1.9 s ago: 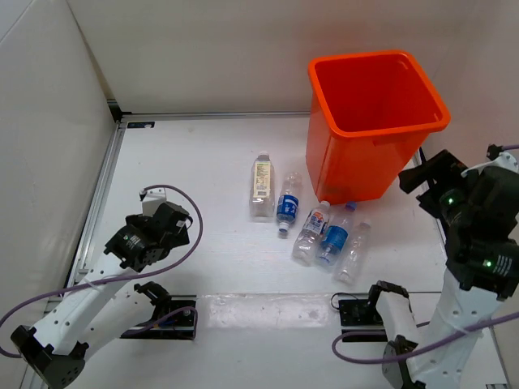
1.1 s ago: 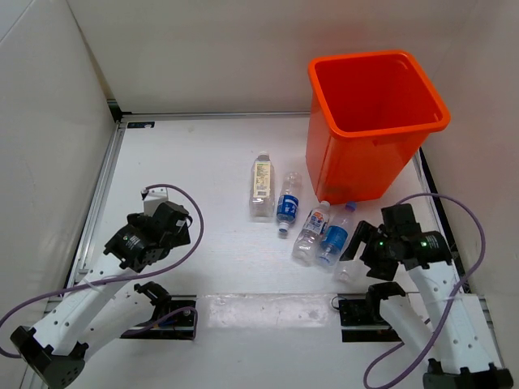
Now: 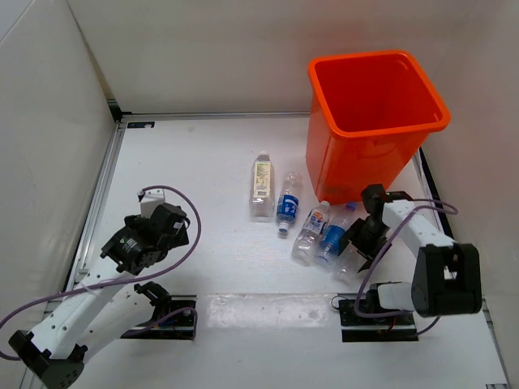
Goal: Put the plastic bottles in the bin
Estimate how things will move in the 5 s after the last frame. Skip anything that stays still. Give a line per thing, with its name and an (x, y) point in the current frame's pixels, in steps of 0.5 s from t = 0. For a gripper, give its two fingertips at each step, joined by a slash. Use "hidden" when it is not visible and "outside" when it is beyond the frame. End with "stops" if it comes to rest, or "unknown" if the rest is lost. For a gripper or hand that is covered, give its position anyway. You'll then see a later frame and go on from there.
clear unlabeled bottle: (354, 250) (353, 248) (353, 246) (347, 242) (325, 232) (353, 130) (386, 77) (369, 106) (365, 134) (365, 143) (365, 143)
bottle with white and orange label: (311, 233) (307, 231) (299, 227) stops
blue-label bottle with blue cap: (334, 235) (329, 235) (322, 234) stops
robot's left gripper: (147, 238)/(178, 232) (146, 239)/(178, 232) (146, 238)/(177, 231) (144, 240)/(176, 232) (145, 240)/(176, 233) (146, 235)/(178, 230) (156, 213)/(188, 210) (176, 181)/(207, 182) (184, 161)/(213, 160) (203, 151)/(231, 153) (225, 160)/(250, 162)
robot's right gripper: (340, 255)/(358, 270) (338, 253)/(355, 263) (335, 256)/(358, 265) (338, 260)/(352, 263) (327, 249)/(342, 251) (310, 153)/(326, 152) (362, 79)/(371, 90) (380, 70)/(395, 94) (431, 80)/(446, 106) (363, 102)/(398, 109) (402, 147)/(442, 154)

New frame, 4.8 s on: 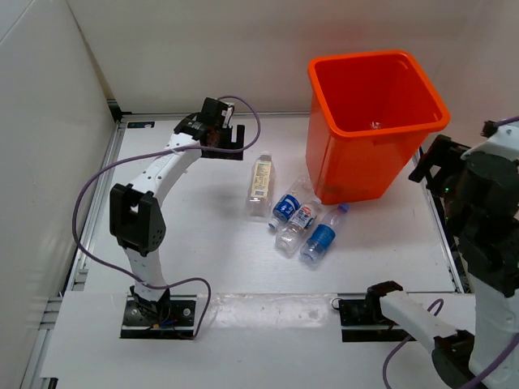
square bottle with cream label: (260, 186) (258, 182) (256, 179) (250, 159) (230, 81) (288, 58) (338, 43) (351, 70) (362, 116) stops
robot's left gripper: (215, 157)/(241, 159) (244, 165)/(269, 171) (248, 177)/(271, 182) (244, 173)/(264, 176) (224, 83)/(246, 84) outside/(279, 1) (325, 44)/(346, 47) (332, 60)/(355, 59) (310, 74)/(334, 76) (244, 100)/(271, 110) (254, 158)/(277, 169)
robot's right gripper: (421, 155)/(461, 168) (374, 165)/(411, 164) (377, 165)/(415, 163) (374, 164)/(412, 162) (370, 162)/(407, 160) (373, 162)/(409, 163) (373, 164)/(409, 166) (371, 165)/(407, 167) (364, 167)/(399, 168) (363, 175)/(398, 177) (387, 186)/(420, 198)

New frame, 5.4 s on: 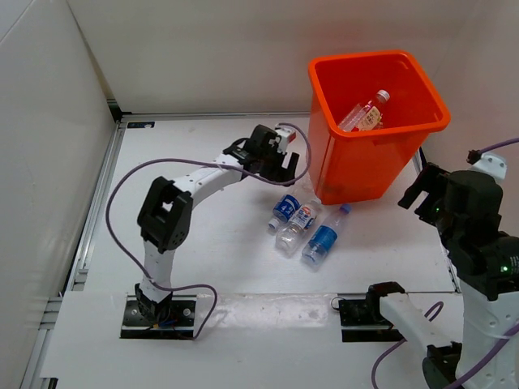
blue-label bottle with white cap: (290, 203) (287, 203) (288, 184) (303, 109) (317, 33) (349, 59) (355, 96) hidden hidden hidden hidden
robot's left gripper: (273, 173)/(294, 183) (277, 193)/(298, 202) (273, 200)/(289, 207) (249, 90)/(269, 92) (302, 6)/(322, 11) (345, 56)/(364, 62) (342, 69)/(368, 76) (312, 66)/(339, 79) (259, 129)/(284, 147) (282, 190)/(301, 207) (290, 212)/(308, 227)
robot's right gripper: (407, 190)/(442, 205) (407, 191)/(444, 204) (405, 192)/(443, 202) (396, 193)/(434, 201) (395, 194)/(432, 202) (394, 195)/(432, 202) (394, 196)/(431, 203) (394, 196)/(432, 203) (388, 197)/(425, 204) (386, 202)/(422, 207) (386, 205)/(422, 210)

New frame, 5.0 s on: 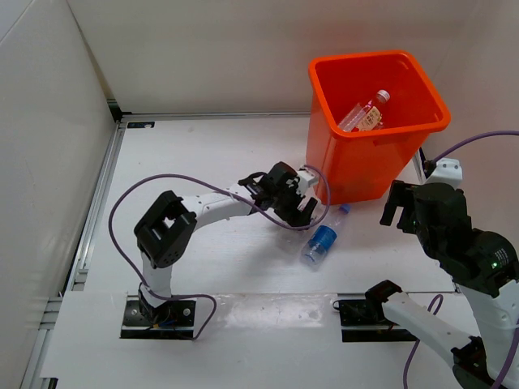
bottle with white and orange label: (297, 226) (286, 183) (266, 114) (285, 40) (321, 34) (354, 68) (374, 113) (384, 136) stops
robot's left gripper: (290, 212)/(308, 228) (287, 223)/(303, 235) (258, 139)/(276, 148) (264, 6)/(290, 18) (341, 63)/(361, 73) (347, 72)/(372, 84) (342, 82)/(367, 93) (305, 93)/(330, 120) (298, 194)/(313, 218) (258, 182)/(280, 203) (214, 203)/(241, 216)
robot's right gripper: (386, 205)/(422, 210) (385, 206)/(421, 210) (383, 207)/(419, 211) (381, 206)/(417, 210) (383, 206)/(419, 210) (382, 206)/(418, 210) (382, 206)/(418, 210) (382, 205)/(418, 209) (382, 205)/(418, 210) (353, 223)/(384, 225) (330, 242)/(357, 250)

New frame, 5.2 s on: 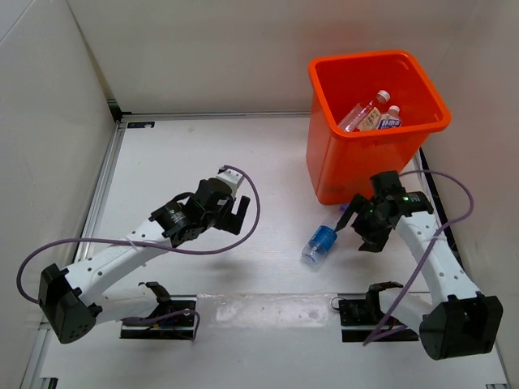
blue-label bottle with blue cap: (325, 237) (325, 237) (323, 236) (341, 242) (391, 208) (432, 132) (401, 78) (353, 99) stops
robot's left gripper: (214, 207)/(241, 219) (206, 212)/(234, 222) (205, 212)/(233, 222) (204, 213)/(232, 223) (205, 216)/(233, 225) (206, 216)/(234, 225) (207, 215)/(234, 225) (207, 215)/(235, 224) (208, 215)/(235, 225) (202, 196)/(233, 205) (174, 161)/(207, 161)
robot's right gripper: (335, 231)/(357, 248) (317, 226)/(335, 247) (310, 236)/(328, 254) (315, 242)/(326, 254) (370, 237)/(369, 253) (407, 99)/(413, 116) (363, 44)/(379, 70) (377, 59)/(393, 86) (382, 77)/(403, 102) (364, 180)/(390, 193) (357, 224)/(384, 235)

